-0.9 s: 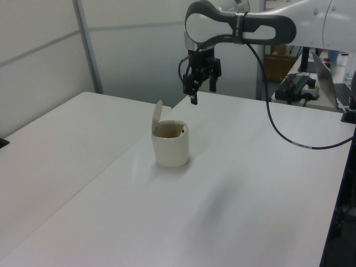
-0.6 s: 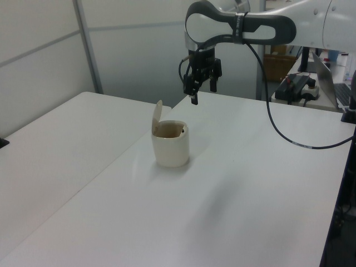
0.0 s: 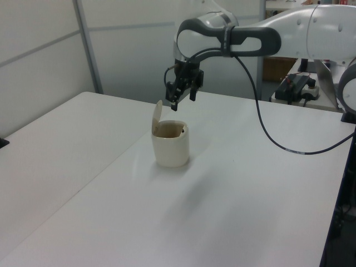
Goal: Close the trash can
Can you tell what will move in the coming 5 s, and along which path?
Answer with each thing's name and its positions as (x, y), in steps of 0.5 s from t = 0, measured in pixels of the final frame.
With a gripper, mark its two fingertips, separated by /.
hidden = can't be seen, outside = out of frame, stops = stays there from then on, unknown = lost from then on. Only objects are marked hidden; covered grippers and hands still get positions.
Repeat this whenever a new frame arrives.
cream trash can lid: (157, 117) (157, 117) (157, 117) (157, 117) (157, 117) (164, 121) (167, 125) (169, 128) stops
gripper: (191, 100)/(174, 109) (173, 89)/(156, 95) (161, 95)/(156, 97) (155, 100)/(155, 100) (155, 104)/(155, 104) (164, 115)/(164, 115) (170, 122)/(170, 122) (175, 130)/(175, 130) (177, 131)/(176, 131) (176, 131)/(176, 131) (182, 118)/(176, 121)

